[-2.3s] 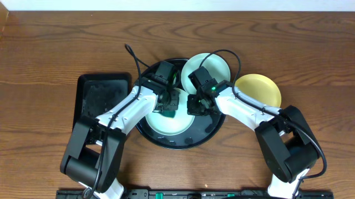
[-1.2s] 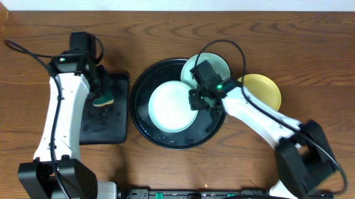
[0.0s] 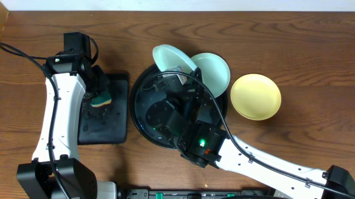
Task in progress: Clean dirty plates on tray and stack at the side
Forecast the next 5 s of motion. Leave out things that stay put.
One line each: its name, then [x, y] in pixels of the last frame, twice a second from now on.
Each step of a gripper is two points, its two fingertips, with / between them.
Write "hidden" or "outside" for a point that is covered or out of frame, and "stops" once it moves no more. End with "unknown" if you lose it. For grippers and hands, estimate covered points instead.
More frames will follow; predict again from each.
green and yellow sponge: [100, 95] [100, 95] [100, 95] [100, 95] [100, 95] [100, 95] [100, 95] [100, 95] [100, 95] [100, 95] [122, 88]
mint green plate: [175, 61] [177, 84] [193, 88] [225, 86] [260, 95] [256, 96] stops
mint green plate: [205, 76] [205, 76] [205, 76] [205, 76] [205, 76] [205, 76] [205, 76] [205, 76] [206, 73] [185, 84] [178, 96]
robot's left gripper: [95, 89]/[96, 89] [95, 89]/[96, 89] [95, 89]/[96, 89] [95, 89]/[96, 89] [95, 89]/[96, 88] [95, 89]/[96, 88] [95, 89]/[96, 88] [95, 89]/[96, 88] [95, 89]/[96, 88] [95, 89]/[96, 88] [116, 82]/[118, 82]
robot's right gripper: [198, 70]/[198, 70] [200, 83]/[200, 83] [209, 83]/[209, 83] [287, 82]/[287, 82] [288, 99]/[288, 99] [265, 91]/[276, 94] [234, 56]/[246, 56] [227, 66]/[233, 66] [228, 70]/[228, 70] [209, 77]/[209, 77] [199, 89]/[199, 89]

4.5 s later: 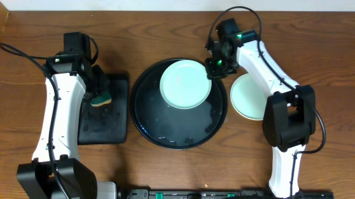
green and yellow sponge: [100, 95] [122, 88] [148, 93] [171, 100] [176, 103] [171, 103] [167, 99] [168, 101] [168, 102] [172, 99] [123, 75]
mint green plate: [185, 84] [178, 96] [177, 98] stops
robot's left gripper: [95, 89]/[96, 88] [116, 82]/[118, 82] [156, 84]/[157, 84] [167, 98]/[168, 98] [184, 101]/[185, 101] [165, 99]/[166, 99] [170, 96]/[171, 96] [183, 93]/[184, 93] [163, 98]/[164, 97] [173, 97]/[174, 97] [119, 69]/[121, 69]
robot's right gripper: [209, 77]/[209, 77] [199, 89]/[199, 89] [199, 93]/[199, 93] stops

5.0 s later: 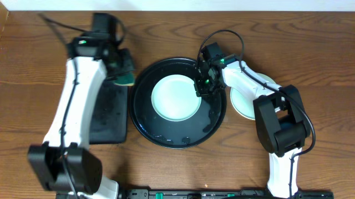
green and yellow sponge: [123, 75] [102, 80] [89, 83] [89, 83] [95, 85] [114, 81] [131, 79] [152, 86] [171, 98] [178, 106] [177, 107]
mint green plate: [176, 98] [185, 89] [191, 78] [191, 69] [189, 76] [180, 93] [177, 97] stops
robot's left gripper: [119, 69]/[121, 69] [86, 77]/[87, 77] [86, 77]/[87, 77] [86, 77]/[87, 77] [90, 79]/[92, 79] [114, 75]/[115, 74] [130, 73]/[131, 73] [149, 81]/[151, 80] [169, 95]/[170, 94] [176, 103]/[178, 102] [166, 94]/[167, 93]
robot's right gripper: [199, 94]/[199, 94] [213, 82]/[213, 82] [212, 71]/[212, 71] [212, 65]/[212, 65] [211, 72]/[211, 72] [202, 94]/[202, 94] [195, 89]/[202, 87] [199, 90]/[199, 90] stops

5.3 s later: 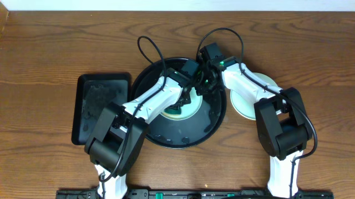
green and yellow sponge: [176, 107] [176, 104] [175, 100] [171, 94] [148, 89] [114, 84] [101, 83] stops
mint green plate: [177, 97] [177, 97] [177, 97] [177, 97] [177, 98] [177, 98] [182, 96] [190, 82] [190, 76] [188, 73] [186, 70]
robot's left gripper: [173, 103]/[175, 102] [179, 97]/[180, 96] [177, 104]/[178, 104] [177, 92]/[178, 92] [145, 89]/[146, 88] [111, 75]/[112, 74] [96, 77]/[97, 77] stops
robot's right gripper: [200, 90]/[200, 90] [200, 90]/[200, 90] [200, 90]/[200, 90] [200, 91]/[200, 91] [200, 91]/[200, 91] [199, 92]/[203, 92] [203, 93]/[203, 93] [214, 67]/[214, 67] [209, 65]/[209, 65] [213, 61]/[213, 61] [200, 70]/[200, 70]

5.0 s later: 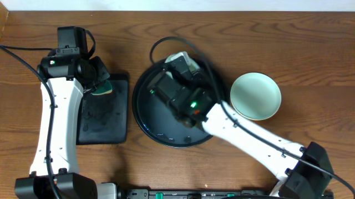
mint green plate: [186, 70] [201, 82] [243, 79] [254, 92] [254, 95] stops
robot's right gripper: [199, 72]/[199, 72] [217, 72]/[217, 72] [282, 76]/[282, 76] [279, 96]/[279, 96] [275, 94]/[286, 98] [234, 74]/[246, 75] [214, 82]/[224, 82] [220, 89]/[231, 89] [228, 91]/[239, 91] [227, 90]/[238, 89] [228, 94]/[238, 93]

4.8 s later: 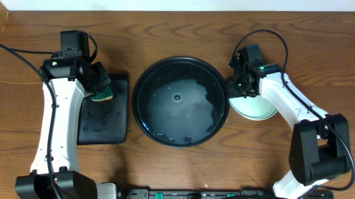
green and yellow sponge: [101, 89] [101, 89] [100, 95] [108, 109] stops
robot's left gripper: [97, 84]/[98, 83] [97, 84]/[98, 83] [96, 88]/[97, 88] [107, 105]/[108, 105] [100, 110]/[117, 106] [87, 93]/[109, 86] stops
robot's right gripper: [226, 92]/[237, 91] [233, 96]/[244, 94] [226, 74]/[241, 72] [225, 76]/[241, 74] [221, 76]/[244, 74] [239, 41]/[271, 37] [254, 46]/[291, 39] [267, 46]/[305, 44] [264, 92]/[296, 90] [257, 115]/[286, 112] [257, 115]/[287, 111]

